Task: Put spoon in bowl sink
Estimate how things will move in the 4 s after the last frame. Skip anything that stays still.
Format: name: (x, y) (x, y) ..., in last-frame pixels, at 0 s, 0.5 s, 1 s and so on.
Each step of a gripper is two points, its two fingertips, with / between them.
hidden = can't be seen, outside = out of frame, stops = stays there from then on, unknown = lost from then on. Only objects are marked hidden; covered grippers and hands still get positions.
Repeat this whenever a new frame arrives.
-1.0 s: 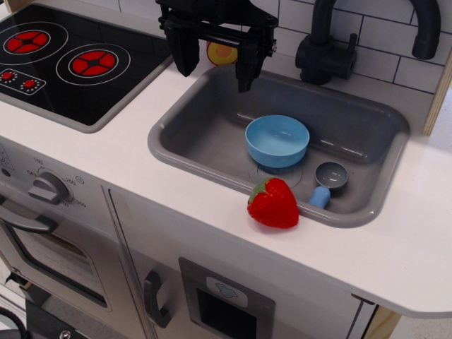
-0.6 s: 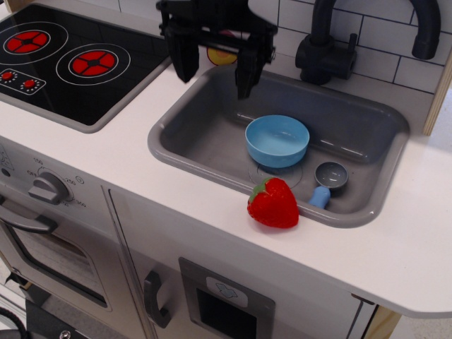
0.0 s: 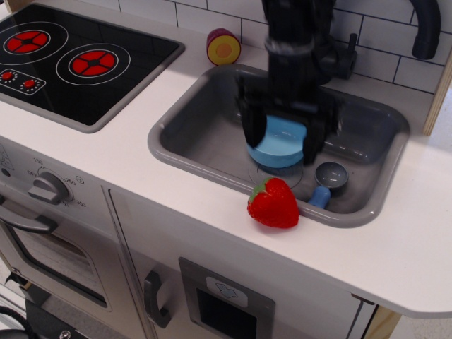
gray spoon with blue handle: (328, 184) (328, 184) (328, 184) (325, 185) (331, 165) (296, 134) (272, 133) (272, 139) (273, 144)
black robot gripper: (254, 147)/(308, 165) (280, 196)/(334, 214) (282, 206)/(335, 222) (295, 207)/(326, 217) (311, 186)/(343, 193) (280, 158)/(311, 157) (256, 153)/(285, 149) (249, 133)/(292, 131) (241, 114)/(299, 113)

